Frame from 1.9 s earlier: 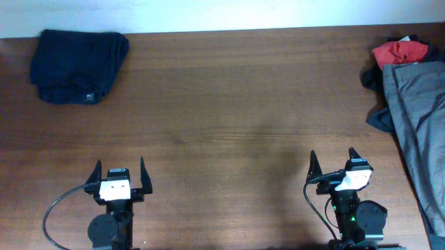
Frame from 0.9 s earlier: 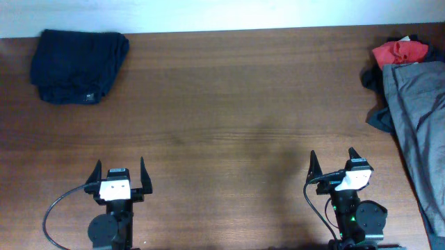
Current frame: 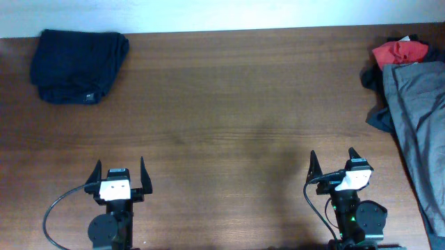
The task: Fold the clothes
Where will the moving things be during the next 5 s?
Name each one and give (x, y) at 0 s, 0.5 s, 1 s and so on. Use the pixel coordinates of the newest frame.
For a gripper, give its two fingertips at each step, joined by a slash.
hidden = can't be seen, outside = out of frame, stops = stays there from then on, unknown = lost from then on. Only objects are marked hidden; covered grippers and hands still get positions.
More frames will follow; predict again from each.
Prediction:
robot's right gripper: (314, 152)/(350, 149) (314, 152)/(350, 149) (314, 152)/(350, 149) (314, 152)/(350, 149) (306, 152)/(341, 143) (300, 159)/(336, 140) (327, 121)/(372, 113) (387, 66)/(432, 70) (378, 79)/(415, 82) (383, 71)/(414, 74) (378, 75)/(408, 78)

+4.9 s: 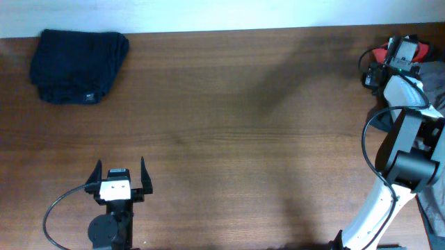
gray shorts: (426, 132) (426, 132) (426, 132) (426, 132) (428, 129) (400, 132) (372, 135) (309, 122) (249, 126) (227, 135) (224, 136)
robot's right gripper: (379, 74)/(409, 77) (381, 75)/(407, 78) (392, 77)/(401, 78) (401, 75)/(402, 75) (413, 64)/(414, 64) (384, 47)/(385, 47) (329, 39)/(330, 40) (234, 69)/(235, 69) (167, 113)/(167, 113) (153, 127)/(163, 124) (231, 87)/(260, 88)

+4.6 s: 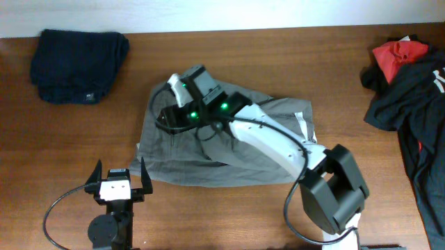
gray shorts: (224, 137) (224, 136) (224, 136) (224, 135) (224, 135) (224, 135) (227, 132) (227, 130) stops
robot's left gripper: (101, 162)/(140, 159) (101, 162)/(140, 159) (101, 162)/(140, 159) (101, 162)/(140, 159) (101, 162)/(140, 159) (101, 162)/(140, 159) (101, 162)/(140, 159) (101, 162)/(140, 159) (99, 160)/(139, 156) (117, 144)/(160, 157) (128, 107)/(164, 120)
robot's right gripper: (157, 124)/(171, 119) (256, 88)/(286, 94) (306, 95)/(336, 109) (298, 99)/(319, 109) (284, 103)/(301, 111) (288, 103)/(296, 107) (298, 88)/(299, 88) (295, 89)/(320, 101) (316, 104)/(346, 119) (303, 121)/(333, 131) (301, 129)/(330, 137)

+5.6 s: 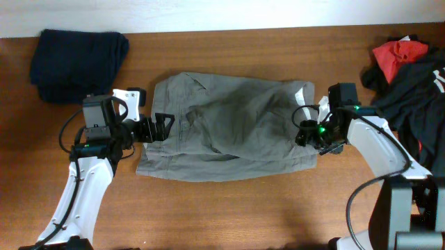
gray shorts: (229, 128) (229, 129) (231, 131) (236, 136) (239, 140) (239, 140) (238, 142) (229, 147) (215, 154) stops
robot's left gripper: (145, 117)/(172, 117) (144, 114)/(172, 115) (144, 114)/(172, 115) (149, 115)/(175, 117) (147, 139)/(174, 136) (166, 145)/(177, 144) (163, 136)/(163, 136) (146, 145)/(146, 145) (138, 148)/(138, 148) (122, 145)/(137, 139) (156, 138)/(156, 138)
robot's right gripper: (297, 141)/(317, 146) (306, 148)/(306, 148) (318, 157)/(318, 157) (331, 166)/(332, 166) (331, 163)/(331, 163) (331, 161)/(331, 161) (331, 163)/(331, 163) (325, 171)/(325, 171) (288, 196)/(295, 197) (283, 188)/(299, 193) (287, 175)/(289, 176)

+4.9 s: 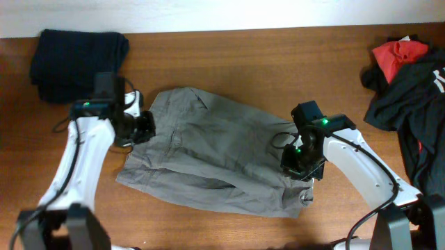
gray shorts: (212, 156) (213, 157) (213, 157) (218, 148) (222, 140) (227, 131) (227, 131) (227, 131) (225, 134) (221, 140) (219, 142)
robot's left gripper: (151, 134)/(151, 134) (160, 164)/(160, 164) (150, 171)/(150, 171) (153, 152)/(153, 152) (156, 125)/(156, 125) (175, 136)/(176, 135) (169, 169)/(190, 157) (179, 167)/(198, 153) (183, 166)/(183, 166) (176, 164)/(176, 163) (174, 166)/(175, 166)
robot's right gripper: (286, 175)/(291, 177) (285, 179)/(289, 180) (280, 180)/(283, 181) (282, 157)/(287, 160) (292, 119)/(298, 122) (299, 130)/(310, 134) (286, 138)/(316, 147) (286, 134)/(315, 143) (288, 135)/(312, 142) (290, 144)/(315, 151) (293, 150)/(305, 154)

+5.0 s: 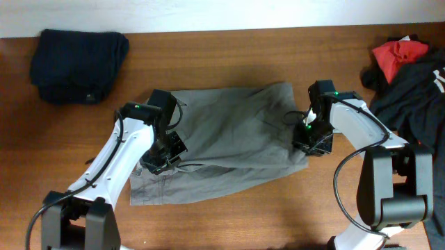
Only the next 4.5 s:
gray shorts: (219, 142) (218, 144) (218, 158) (218, 157) (218, 157) (218, 157) (218, 128) (247, 121) stops
robot's left gripper: (174, 166)/(175, 166) (173, 167)/(174, 166) (171, 182)/(172, 182) (155, 175)/(187, 162) (179, 157)/(180, 157) (174, 156)/(174, 156) (175, 109)/(176, 109) (149, 91)/(158, 87) (168, 151)/(190, 143) (178, 148)/(178, 148)
robot's right gripper: (293, 150)/(305, 154) (307, 143)/(307, 143) (313, 158)/(316, 159) (305, 152)/(328, 157) (295, 142)/(295, 142) (284, 144)/(285, 144) (281, 117)/(284, 117) (324, 93)/(332, 96) (317, 101)/(343, 112) (317, 104)/(343, 115)

